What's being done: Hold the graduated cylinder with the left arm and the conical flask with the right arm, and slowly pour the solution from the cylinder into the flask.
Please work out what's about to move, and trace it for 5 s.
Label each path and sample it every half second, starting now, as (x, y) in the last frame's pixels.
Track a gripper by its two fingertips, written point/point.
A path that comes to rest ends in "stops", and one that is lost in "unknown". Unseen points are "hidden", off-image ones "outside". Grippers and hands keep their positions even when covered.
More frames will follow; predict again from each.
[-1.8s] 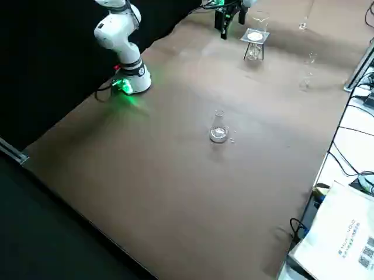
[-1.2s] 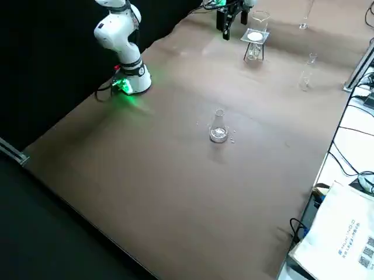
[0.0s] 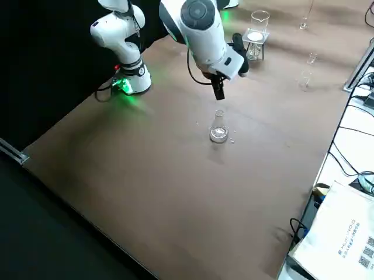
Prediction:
glass graduated cylinder: (307, 12) (307, 12) (307, 12) (307, 12) (307, 12) (307, 12) (307, 12) (307, 12) (307, 12) (311, 8) (315, 5)
robot's left gripper: outside outside outside outside outside/(318, 0) (305, 1)/(318, 6) (306, 2)/(319, 6) (307, 4)/(316, 7) (309, 5)/(314, 7) (309, 5)/(314, 7) outside
robot's right gripper: (221, 95)/(216, 73) (227, 96)/(214, 77) (228, 95)/(210, 81) (232, 98)/(212, 88) (225, 104)/(206, 94) (228, 110)/(210, 100) (228, 113)/(210, 105) (227, 116)/(210, 108) (228, 119)/(211, 111) stops

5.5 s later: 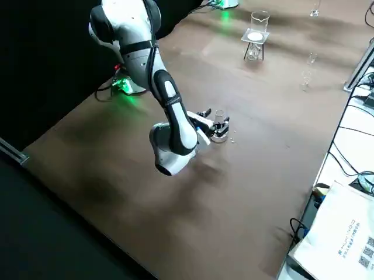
glass graduated cylinder: (318, 2) (311, 2) (305, 2) (298, 2) (293, 2) (289, 1) (286, 1) (283, 1) (280, 1) stops
robot's left gripper: outside outside outside outside/(296, 3) (285, 2)/(289, 5) (284, 1)/(288, 4) (281, 2)/(286, 6) (280, 4)/(284, 7) (279, 5)/(283, 8) stops
robot's right gripper: (228, 118)/(212, 111) (227, 118)/(213, 112) (227, 118)/(213, 111) (227, 118)/(214, 111) (226, 117)/(216, 112) (226, 116)/(217, 112) (230, 113)/(222, 110) (227, 116)/(220, 113) stops

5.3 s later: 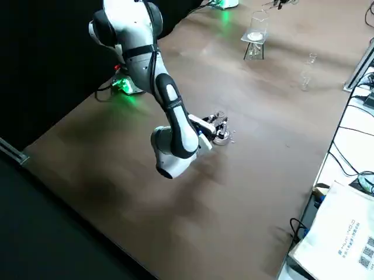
glass conical flask: (221, 129) (220, 129) (223, 128) (226, 125) (229, 123) (235, 111) (241, 97) (246, 80) (252, 66) (258, 51) (258, 39)
robot's left gripper: (276, 6)/(281, 9) (279, 6)/(283, 9) (278, 6)/(282, 9) (278, 6)/(282, 8) (277, 6)/(282, 8) (277, 6)/(282, 8) (278, 5)/(282, 7) (277, 4)/(281, 7) (277, 4)/(281, 7) outside outside
robot's right gripper: (226, 119)/(219, 115) (226, 119)/(219, 115) (227, 119)/(220, 116) (231, 118)/(224, 115) (235, 111)/(227, 108) (242, 96)/(233, 94) (249, 82)/(239, 80) (256, 66)/(247, 64) (262, 52)/(253, 50) (270, 38)/(261, 36) (271, 29)/(262, 26)

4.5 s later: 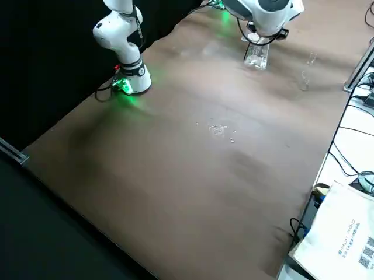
glass conical flask: (258, 50) (258, 39) (257, 27) (256, 21) (255, 16) (254, 10) (254, 12) (254, 14) stops
glass graduated cylinder: hidden hidden (314, 0) (313, 2) (311, 5) (309, 7) (308, 9) (307, 11) stops
robot's left gripper: outside outside outside outside outside (308, 0)/(313, 2) (306, 3)/(311, 5) (306, 4)/(311, 6) (304, 3)/(313, 6) (305, 1)/(318, 5) outside
robot's right gripper: (271, 37)/(261, 35) (271, 28)/(262, 26) (268, 16)/(260, 13) (264, 9)/(257, 6) (265, 6)/(258, 3) (266, 2)/outside (265, 6)/(257, 4) (264, 10)/(257, 8) (264, 12)/(257, 11) stops

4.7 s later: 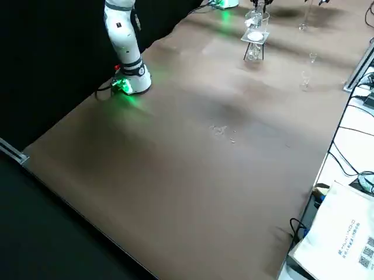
glass conical flask: (255, 15) (255, 16) (256, 17) (257, 18) (258, 19) (260, 20) (264, 23) (269, 25) (268, 42) (263, 72) (249, 96)
robot's left gripper: outside/(320, 2) outside outside outside outside outside outside outside outside outside outside
robot's right gripper: (264, 12)/(257, 11) (263, 14)/(256, 13) (263, 14)/(256, 14) (263, 15)/(256, 15) (264, 16)/(257, 15) (267, 14)/(260, 13) (268, 12)/(261, 11) (279, 11)/(271, 10) (283, 27)/(275, 25) (279, 54)/(270, 52) (264, 89)/(254, 86)

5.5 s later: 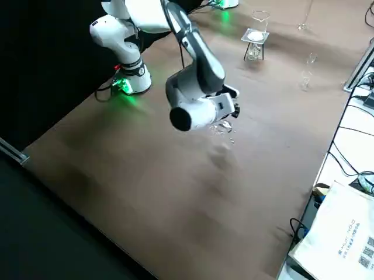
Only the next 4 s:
glass conical flask: (225, 117) (221, 122) (219, 123) (219, 123) hidden hidden hidden hidden (219, 123)
robot's right gripper: (236, 106)/(229, 102) (228, 108)/(221, 105) (228, 110)/(221, 106) (233, 114)/(218, 105) (235, 122)/(219, 111) (232, 123)/(216, 107) (246, 111)/(238, 90) (253, 87)/(250, 65) (249, 61)/(252, 40)

